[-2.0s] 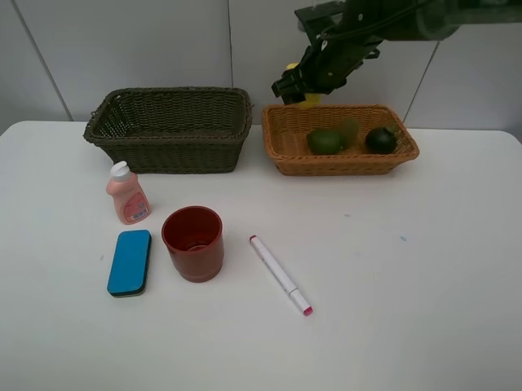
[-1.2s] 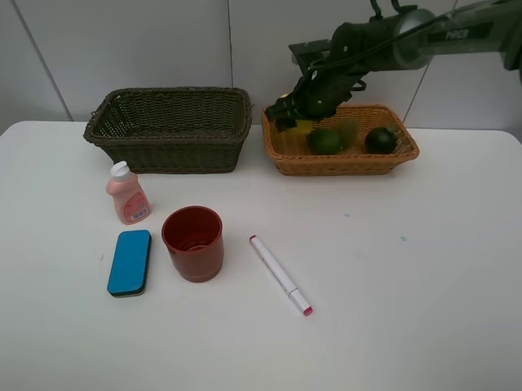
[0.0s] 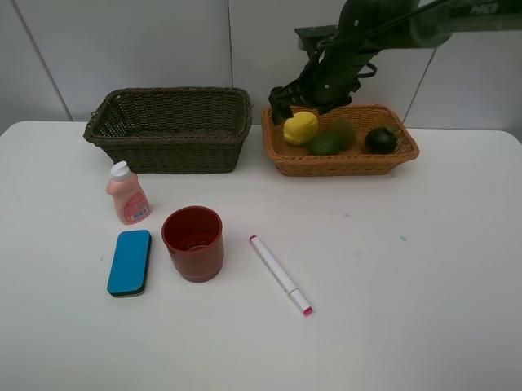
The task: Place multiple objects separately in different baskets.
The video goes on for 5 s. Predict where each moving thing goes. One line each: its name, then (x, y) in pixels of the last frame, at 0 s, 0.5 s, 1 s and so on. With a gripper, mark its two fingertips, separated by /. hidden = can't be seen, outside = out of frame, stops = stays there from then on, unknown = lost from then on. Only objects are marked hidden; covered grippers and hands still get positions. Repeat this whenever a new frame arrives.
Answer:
right gripper: (277, 125)/(325, 112) (304, 131)/(354, 116) (268, 181)/(324, 158) (261, 248)/(319, 222) (256, 281)/(310, 252) (255, 293)/(308, 262) (260, 303)/(311, 271) (262, 308)/(312, 276) (270, 305)/(306, 281) (280, 300)/(298, 287) (285, 297)/(295, 289)

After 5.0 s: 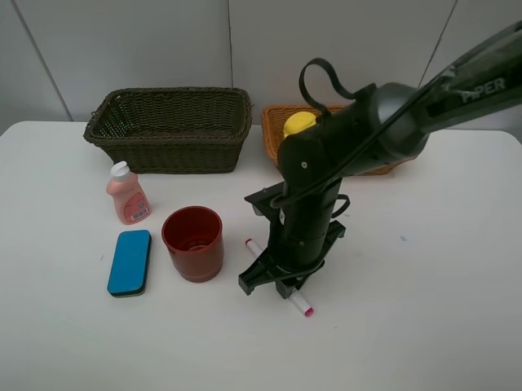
white marker with pink ends: (279, 278) (289, 256) (288, 147) (227, 43) (192, 57) (204, 98) (206, 112) (206, 125) hidden hidden hidden
right gripper: (285, 297)/(295, 289) (296, 277)/(307, 269) (295, 175)/(308, 166) (234, 76)/(246, 71) (199, 91)/(210, 87) (209, 127)/(220, 124) (210, 137)/(222, 133) (206, 139)/(226, 132) (200, 143)/(237, 128) (202, 131)/(241, 117) (213, 98)/(260, 81)

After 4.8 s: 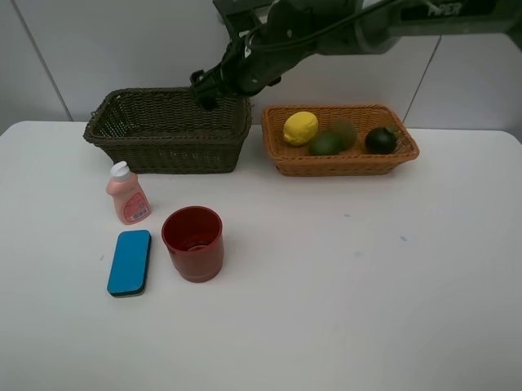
right gripper: (207, 110)/(248, 95) (228, 74)/(286, 53) (277, 60)/(343, 37) outside outside outside (489, 313)/(520, 273) outside outside outside outside

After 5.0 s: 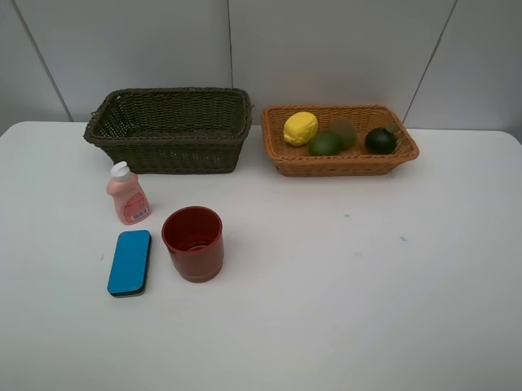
left gripper: outside outside outside outside outside outside outside outside outside (113, 174)/(110, 148) (130, 195)/(123, 167)

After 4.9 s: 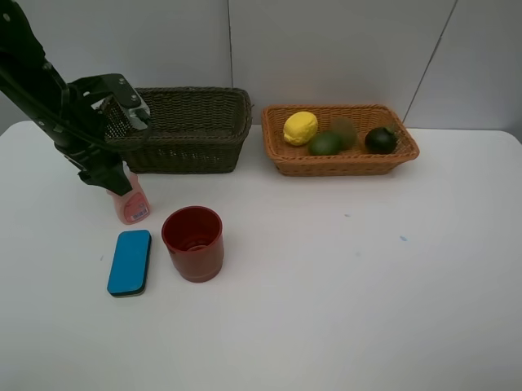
pink bottle with white cap: (128, 195) (128, 195) (128, 195) (129, 196) (126, 191) (112, 142) (103, 73) (108, 48) (126, 95) (139, 127) (144, 133)
left gripper: (127, 193)/(121, 165) (142, 202)/(132, 175) (141, 204)/(132, 179) (138, 200)/(133, 187) (135, 195)/(130, 181) (121, 145)/(115, 133) (112, 70)/(102, 64) (119, 39)/(97, 39) (136, 89)/(114, 88) (148, 121)/(126, 120) (153, 128)/(131, 127)

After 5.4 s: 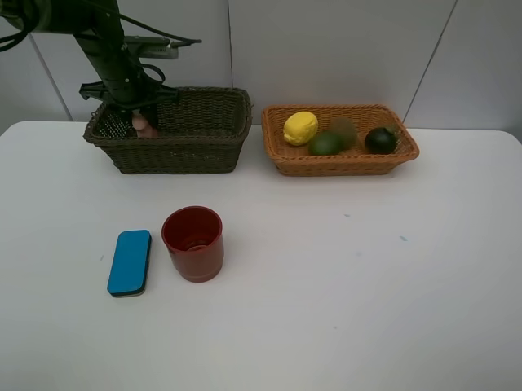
pink bottle with white cap: (145, 134) (143, 134) (133, 135) (121, 135) stops
left gripper: (154, 129)/(132, 128) (165, 130)/(122, 128) (165, 117)/(111, 116) (149, 81)/(97, 77) (146, 69)/(90, 57) (215, 93)/(167, 74) (210, 150)/(170, 129) (206, 207)/(174, 184) (203, 236)/(175, 211) (201, 250)/(176, 224) (187, 239)/(180, 231)

